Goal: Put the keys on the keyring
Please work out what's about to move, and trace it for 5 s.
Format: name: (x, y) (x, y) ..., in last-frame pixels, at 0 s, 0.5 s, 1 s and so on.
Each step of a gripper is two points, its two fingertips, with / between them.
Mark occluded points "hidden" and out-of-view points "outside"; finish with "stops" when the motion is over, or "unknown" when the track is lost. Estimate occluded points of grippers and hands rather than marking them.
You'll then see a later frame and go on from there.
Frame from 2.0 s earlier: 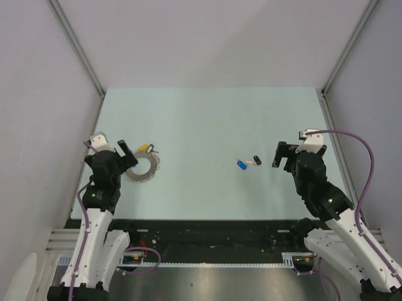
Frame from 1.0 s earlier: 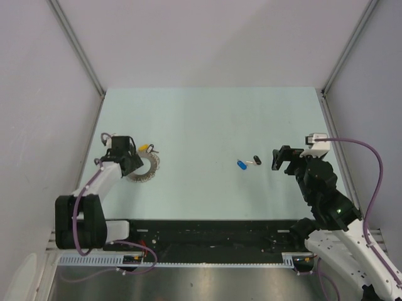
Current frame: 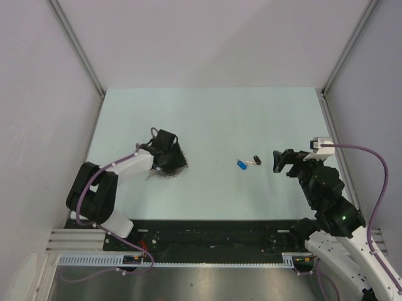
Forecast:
robot's left gripper: (175, 171)/(186, 165) (165, 162)/(180, 155) (164, 176)/(174, 174) (185, 172)/(192, 171) (182, 162)/(189, 161) (180, 175)/(183, 174) (178, 173)/(182, 173) (168, 168)/(172, 167) (171, 166)/(176, 164) (174, 169)/(177, 168) (180, 162)/(183, 161)
robot's right gripper: (275, 151)/(299, 151) (257, 157)/(279, 152) (246, 165)/(266, 158) (244, 167)/(263, 160) (230, 177)/(247, 166) stops

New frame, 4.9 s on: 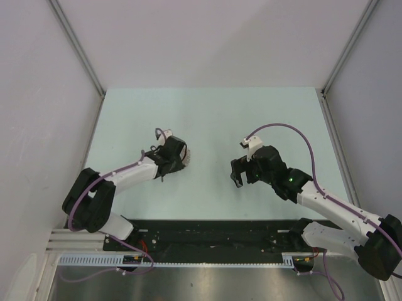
metal keyring disc with tags: (173, 157) (174, 157) (175, 157) (175, 156) (170, 155) (179, 161) (192, 169) (199, 172) (200, 173) (201, 174) (202, 176)
robot's left gripper: (177, 166)/(180, 165) (181, 165)/(184, 164) (182, 166)/(185, 165) (183, 164)/(183, 164) (169, 152)/(169, 152) (172, 145)/(172, 145) (188, 154)/(188, 154) (194, 157)/(194, 157) (196, 159)/(196, 159) (198, 159)/(198, 159) (200, 162)/(200, 162)
robot's right gripper: (231, 176)/(250, 166) (232, 176)/(250, 166) (232, 177)/(250, 167) (232, 177)/(250, 167) (229, 179)/(246, 168) (213, 174)/(227, 160) (207, 161)/(216, 148) (204, 161)/(207, 153) (202, 164)/(204, 157) stops

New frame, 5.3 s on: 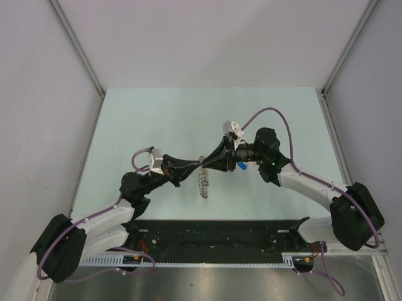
metal keyring disc with tags: (203, 177) (203, 180) (201, 184) (202, 182) (203, 182) (204, 181) (200, 187) (199, 186) (199, 187) (193, 184) (190, 181)
robot's left gripper: (200, 162)/(200, 162) (197, 161)/(199, 165) (182, 153)/(193, 169) (188, 160)/(194, 178) (198, 166)/(200, 174) (198, 163)/(200, 173) (196, 167)/(199, 175) (199, 174)/(199, 174) (197, 175)/(197, 175) (192, 172)/(192, 172) (188, 169)/(188, 169)
robot's right gripper: (202, 165)/(202, 162) (202, 166)/(202, 166) (202, 170)/(202, 170) (203, 169)/(203, 169) (204, 169)/(204, 169) (204, 167)/(204, 167) (200, 173)/(200, 173) (200, 174)/(200, 174) (201, 173)/(203, 160) (226, 159)/(240, 148) (243, 162)/(257, 159)

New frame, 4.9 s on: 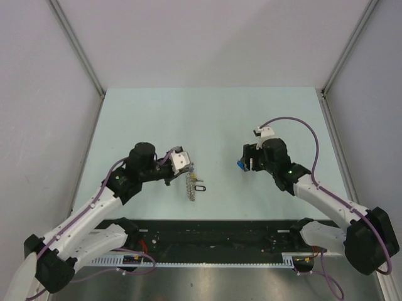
metal keyring disc with tags: (191, 182) (186, 179) (185, 177) stops
key with blue tag: (242, 164) (242, 164) (242, 164) (241, 165) hidden hidden hidden (247, 180) (246, 180) (239, 178) (239, 177)
robot's left gripper: (189, 169)/(189, 169) (183, 168)/(183, 168) (181, 166)/(181, 166) stops
robot's right gripper: (241, 160)/(256, 156) (247, 163)/(258, 164) (247, 167)/(251, 168) (246, 166)/(247, 167) (251, 164)/(251, 164) (262, 165)/(262, 165) (240, 181)/(242, 181) (240, 171)/(251, 171) (245, 177)/(257, 180) (226, 180)/(238, 182) (242, 166)/(254, 168)

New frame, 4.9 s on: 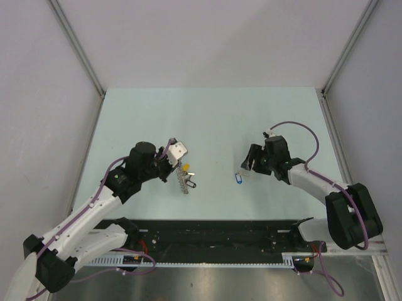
key with blue tag: (240, 177) (237, 177) (234, 176) (234, 176) (234, 176) (234, 176) (234, 176) (235, 170) (235, 171) (235, 181) (226, 182)
robot's right gripper: (242, 166)/(253, 168) (238, 170)/(250, 172) (226, 179)/(237, 179) (237, 165)/(241, 164) (235, 169)/(237, 168) (234, 170)/(236, 169) (234, 170)/(236, 170) (235, 169)/(235, 169) (245, 163)/(245, 163) (247, 179)/(247, 179) (228, 177)/(228, 177)

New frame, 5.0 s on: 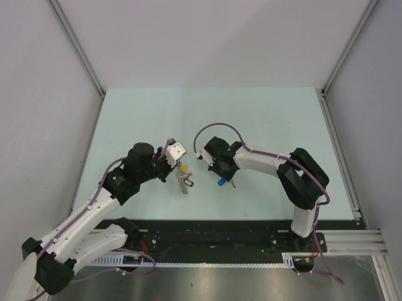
metal keyring disc with tags: (182, 176) (182, 176) (182, 176) (182, 176) (182, 176) (182, 176) (190, 184) (197, 189) (200, 190) stops
key with blue tag: (225, 182) (224, 181) (224, 181) (224, 181) (224, 181) (224, 180) (217, 176) (214, 177) (210, 182) (208, 183) (206, 183)
robot's left gripper: (177, 164)/(177, 164) (177, 164)/(177, 164) (177, 164)/(177, 164) (177, 164)/(177, 164) (177, 165)/(177, 165) (178, 165)/(178, 165) (187, 174)/(187, 174) (196, 178)/(196, 178) (199, 179)/(199, 179) stops
robot's right gripper: (228, 177)/(228, 177) (223, 176)/(225, 173) (232, 176)/(235, 174) (227, 173)/(228, 172) (226, 176)/(227, 175) (227, 175)/(227, 175) (219, 170)/(219, 170) (217, 173)/(217, 173) (209, 181)/(209, 181) stops

